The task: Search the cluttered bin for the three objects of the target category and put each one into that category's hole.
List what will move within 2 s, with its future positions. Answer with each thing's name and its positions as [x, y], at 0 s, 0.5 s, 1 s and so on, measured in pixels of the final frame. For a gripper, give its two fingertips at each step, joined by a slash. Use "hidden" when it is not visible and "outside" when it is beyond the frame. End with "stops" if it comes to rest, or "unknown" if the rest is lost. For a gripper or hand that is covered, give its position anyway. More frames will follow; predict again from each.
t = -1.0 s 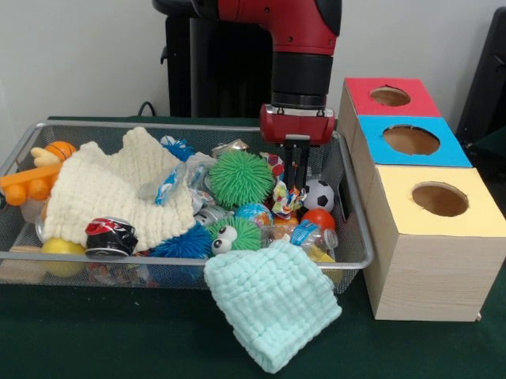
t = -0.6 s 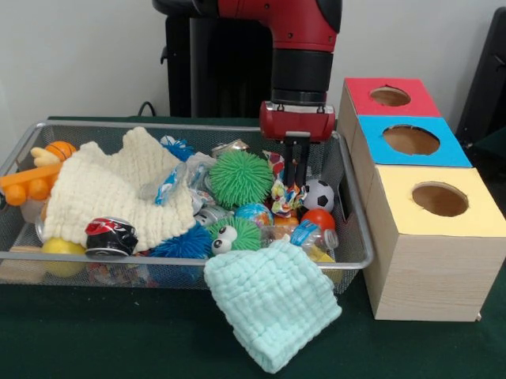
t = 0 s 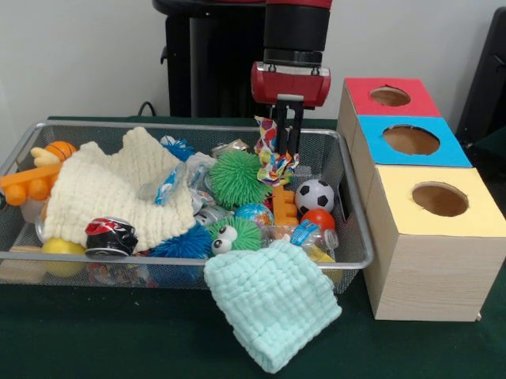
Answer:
crumpled colorful wrapping paper: [276, 153] [274, 139] [285, 125] [312, 99] [337, 84]
gripper: [285, 156]/[285, 156] [282, 140]/[282, 140] [290, 125]/[290, 125] [317, 103]/[317, 103] [345, 84]/[345, 84]

